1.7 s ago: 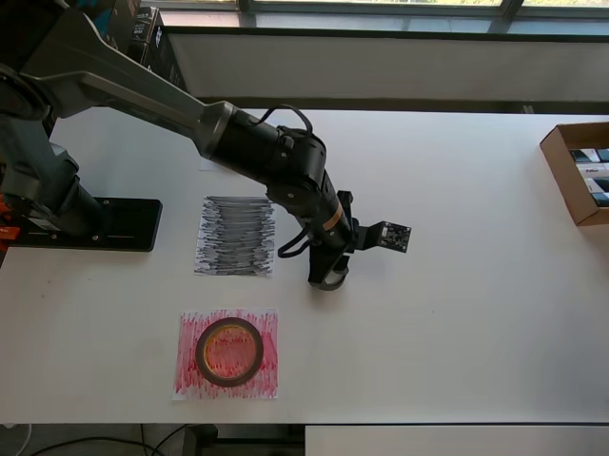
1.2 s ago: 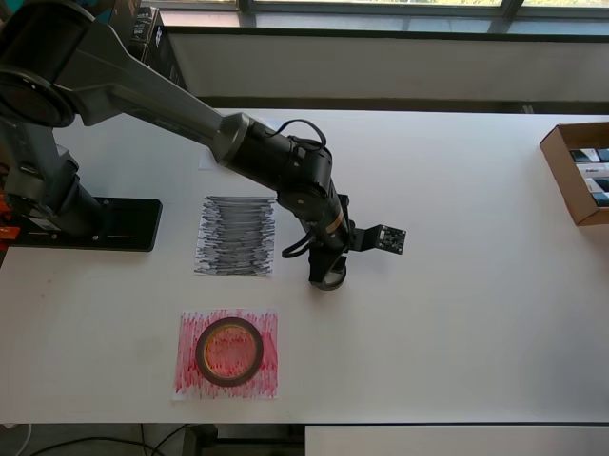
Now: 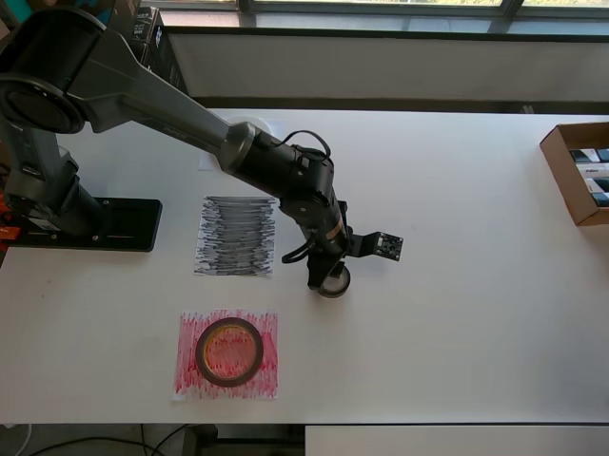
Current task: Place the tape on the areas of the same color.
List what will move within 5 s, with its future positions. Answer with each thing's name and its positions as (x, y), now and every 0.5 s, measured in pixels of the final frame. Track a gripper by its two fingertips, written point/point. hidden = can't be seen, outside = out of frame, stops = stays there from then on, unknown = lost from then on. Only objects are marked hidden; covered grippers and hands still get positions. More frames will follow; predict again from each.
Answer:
small black tape roll: (333, 281) (333, 281) (333, 281) (332, 280) (331, 259) (316, 244) (291, 240) (269, 236) (258, 232) (247, 229) (238, 229)
robot's right gripper: (339, 257)/(336, 269) (339, 257)/(336, 269) (338, 257)/(336, 270) (337, 262)/(336, 266) (339, 252)/(338, 256) (309, 204)/(310, 207) (273, 224)/(275, 228) (266, 222)/(267, 225) (248, 209)/(250, 211) (241, 211)/(242, 214) (240, 212)/(241, 215)

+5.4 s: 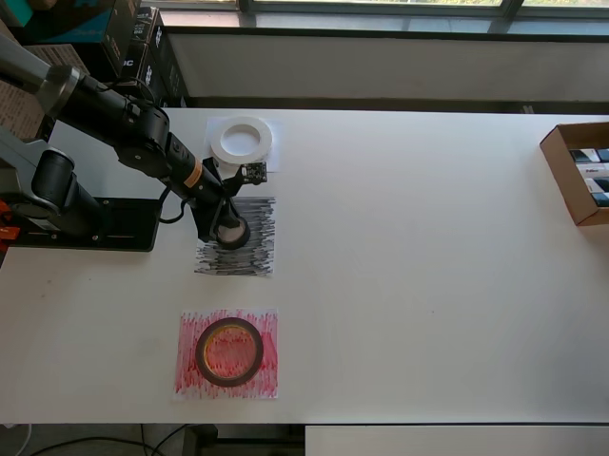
robot's right gripper: (234, 216)/(234, 220) (237, 221)/(238, 224) (240, 222)/(241, 225) (241, 217)/(241, 221) (237, 218)/(238, 222) (240, 212)/(242, 223) (246, 212)/(247, 223) (264, 191)/(266, 202) (307, 129)/(310, 142) (239, 37)/(244, 42) (177, 78)/(178, 80)

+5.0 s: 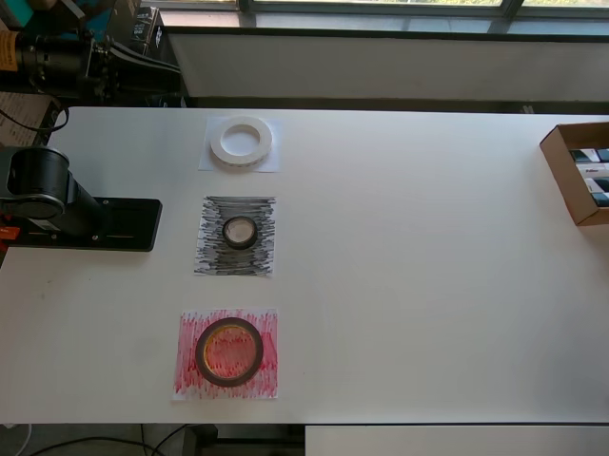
robot's right gripper: (177, 78)/(178, 80) (160, 80)/(159, 81) (153, 55)/(151, 56) (155, 85)/(155, 86) (144, 101)/(144, 101) (144, 120)/(144, 120) (152, 135)/(152, 135) (164, 152)/(164, 152) stops

